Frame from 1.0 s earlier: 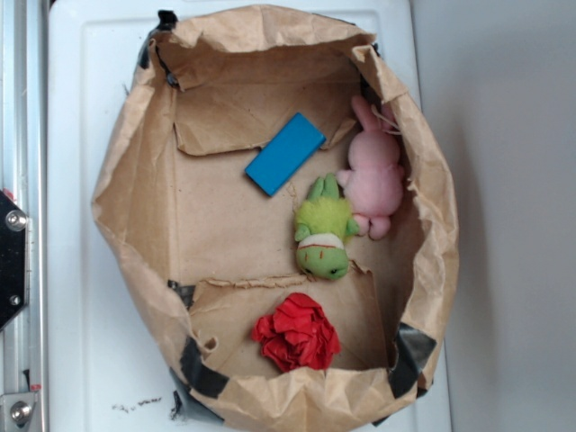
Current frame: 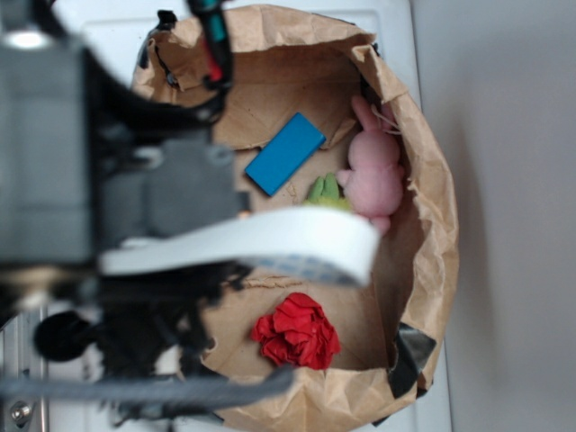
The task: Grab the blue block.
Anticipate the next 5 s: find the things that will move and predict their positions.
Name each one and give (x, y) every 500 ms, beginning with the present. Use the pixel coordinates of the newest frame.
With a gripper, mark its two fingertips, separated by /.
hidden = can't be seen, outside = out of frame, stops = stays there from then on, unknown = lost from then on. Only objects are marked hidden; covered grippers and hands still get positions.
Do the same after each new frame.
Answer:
green plush frog: (322, 229) (322, 229) (322, 229) (322, 229) (321, 229) (317, 229) (316, 229) (316, 229) (293, 234) (281, 237) (280, 239)
black robot gripper: (184, 347)/(184, 203) (277, 262)/(282, 127) (301, 239)/(304, 108) (322, 241)/(294, 123) (326, 239)/(265, 144) (332, 206)/(265, 118) (355, 185)/(291, 107) (361, 185)/(300, 115) (311, 195)/(260, 114) (291, 199)/(240, 112) (300, 198)/(241, 112)

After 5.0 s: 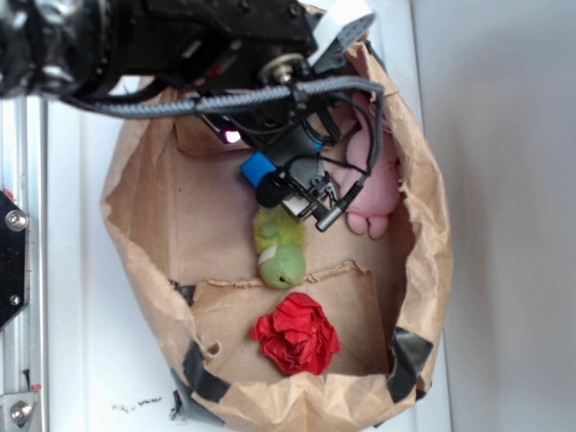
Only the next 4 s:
blue block: (283, 156) (283, 156) (283, 156) (284, 155) (293, 152) (293, 162) (280, 178) (250, 184) (220, 189)
green plush frog: (280, 239) (281, 238) (285, 238) (285, 238) (285, 238) (285, 238) (285, 238) (297, 225) (309, 213)
pink plush bunny: (373, 173) (373, 173) (373, 173) (376, 172) (391, 170) (394, 169) (385, 167) stops
black robot gripper: (300, 198)/(241, 112) (286, 206)/(227, 121) (304, 198)/(248, 117) (317, 198)/(259, 118) (355, 191)/(297, 117) (352, 195)/(289, 125) (317, 198)/(275, 153) (278, 207)/(252, 159) (239, 216)/(229, 165)

